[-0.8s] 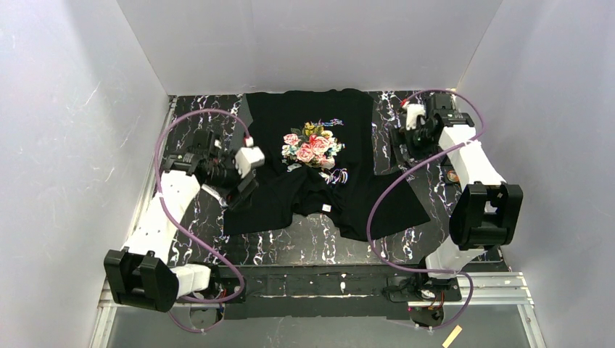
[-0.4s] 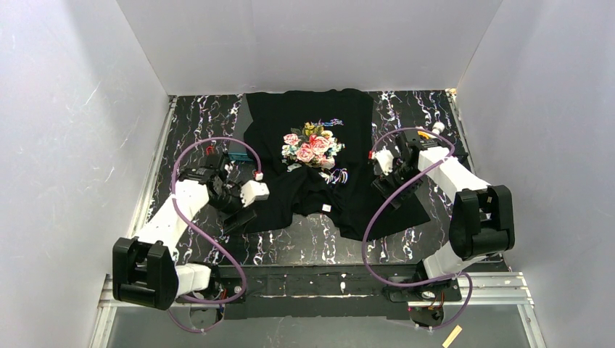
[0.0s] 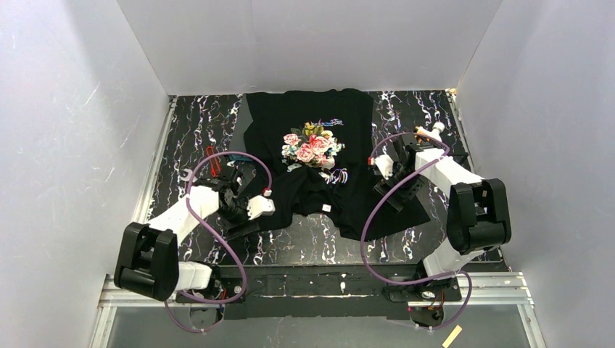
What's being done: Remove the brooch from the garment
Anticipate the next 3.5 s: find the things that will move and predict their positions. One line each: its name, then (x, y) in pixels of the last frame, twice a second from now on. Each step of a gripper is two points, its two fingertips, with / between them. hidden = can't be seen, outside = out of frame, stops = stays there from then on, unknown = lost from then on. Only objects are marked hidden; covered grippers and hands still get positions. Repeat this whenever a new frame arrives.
black T-shirt with floral print: (316, 166) (316, 168) (313, 174) (310, 179) stops
left gripper: (233, 237)/(228, 228) (231, 237)/(227, 230) (213, 244)/(209, 237) (200, 234)/(197, 227) (190, 232)/(188, 225) (183, 227)/(178, 216) (191, 180)/(183, 171) (228, 159)/(216, 150)
right gripper: (396, 210)/(406, 201) (404, 222)/(413, 214) (414, 229)/(420, 221) (418, 232)/(424, 224) (420, 234)/(426, 226) (415, 213)/(423, 204) (403, 173)/(414, 165) (386, 157)/(398, 151)

